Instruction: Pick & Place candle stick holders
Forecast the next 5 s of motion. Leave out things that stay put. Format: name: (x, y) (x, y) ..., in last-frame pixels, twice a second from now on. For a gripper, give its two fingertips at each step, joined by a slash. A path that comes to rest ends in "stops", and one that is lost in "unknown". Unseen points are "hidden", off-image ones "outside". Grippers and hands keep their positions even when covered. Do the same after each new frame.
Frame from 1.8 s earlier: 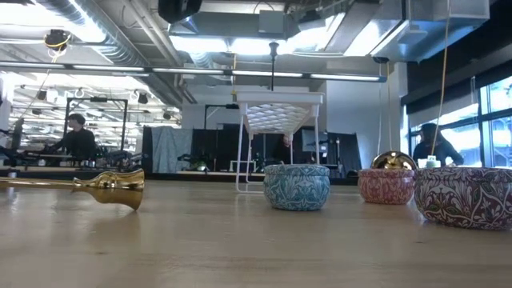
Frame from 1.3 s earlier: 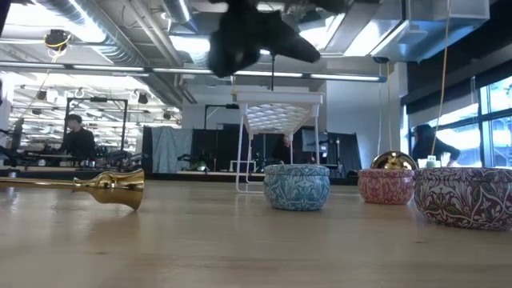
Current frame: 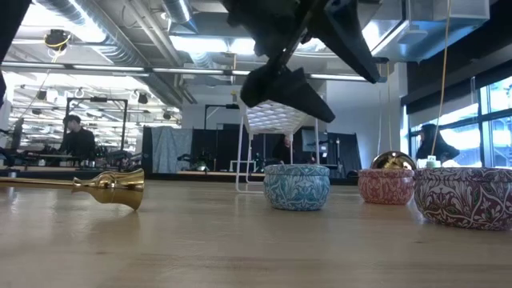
blue patterned candle tin: (297, 187) (297, 187) (297, 187) (297, 187) (297, 187) (297, 187) (298, 188) (310, 189) (310, 189) (319, 189) (330, 189)
robot's left gripper: (334, 118)/(377, 81) (321, 121)/(354, 94) (300, 127)/(324, 119) (309, 129)/(339, 109) (344, 106)/(384, 63) (350, 102)/(385, 56) (274, 172)/(304, 167) (300, 153)/(328, 140) (334, 96)/(365, 75) (340, 95)/(371, 62) (331, 165)/(374, 135)

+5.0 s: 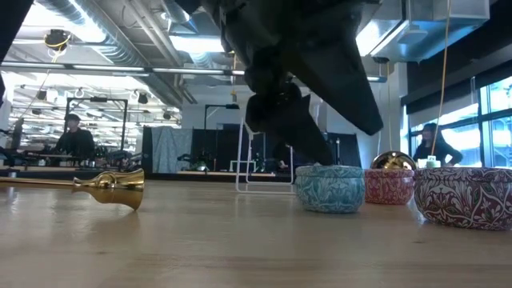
blue patterned candle tin: (330, 189) (330, 189) (330, 189) (330, 189) (330, 189) (333, 190) (333, 190) (334, 190) (330, 177) (310, 132) (289, 87)
robot's left gripper: (331, 165)/(374, 135) (337, 150)/(379, 118) (358, 102)/(396, 82) (337, 145)/(360, 145) (333, 164)/(351, 172) (328, 187)/(344, 199) (331, 186)/(352, 195) (329, 200)/(350, 208) (335, 170)/(362, 172) (326, 94)/(348, 87) (287, 84)/(302, 78)

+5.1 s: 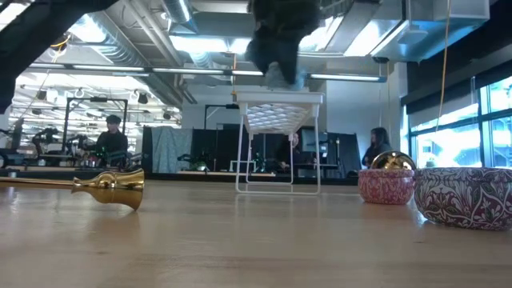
blue patterned candle tin: (285, 78) (283, 77) (285, 79) (281, 89) (279, 91) stops
robot's left gripper: (277, 90)/(290, 83) (278, 88)/(284, 81) (281, 90)/(288, 84) (276, 102)/(281, 95) (273, 103)/(278, 100) (273, 103)/(278, 100) (274, 103)/(278, 98) (274, 103)/(278, 99) (272, 99)/(275, 96) (269, 81)/(270, 69) (272, 37)/(275, 4)

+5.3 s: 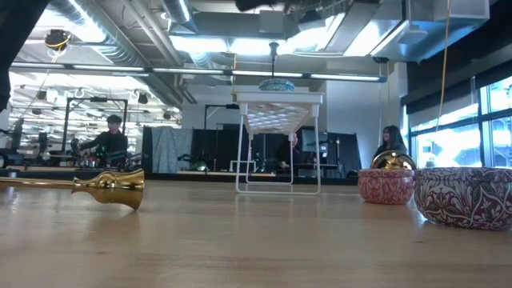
gold candlestick holder: (70, 188) (70, 188) (70, 188) (70, 188) (70, 188) (70, 188) hidden hidden hidden (234, 35) (248, 29)
robot's left gripper: (273, 2)/outside outside (111, 90)/(130, 57) outside outside outside outside outside outside (256, 20)/(257, 19) (246, 15)/(247, 14)
robot's right gripper: outside outside outside outside outside outside outside outside outside outside/(427, 1) (351, 23)/(357, 31)

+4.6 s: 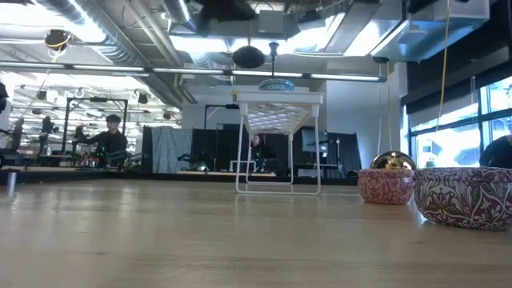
gold candlestick holder: (249, 35) (247, 27) (256, 43) (266, 52) (262, 57) (266, 58) (265, 60) (265, 61) stops
robot's left gripper: (255, 17)/(255, 17) (248, 9)/(248, 8) (263, 34)/(264, 34) (268, 50)/(269, 50) (269, 60)/(270, 60) (273, 67)/(273, 66) (267, 73)/(268, 72) (269, 73)/(269, 73) (268, 75)/(269, 75) stops
robot's right gripper: (408, 3)/(408, 14) (347, 26)/(353, 33) (336, 33)/(343, 40) (335, 34)/(342, 40) (334, 33)/(341, 40) (334, 33)/(341, 40) stops

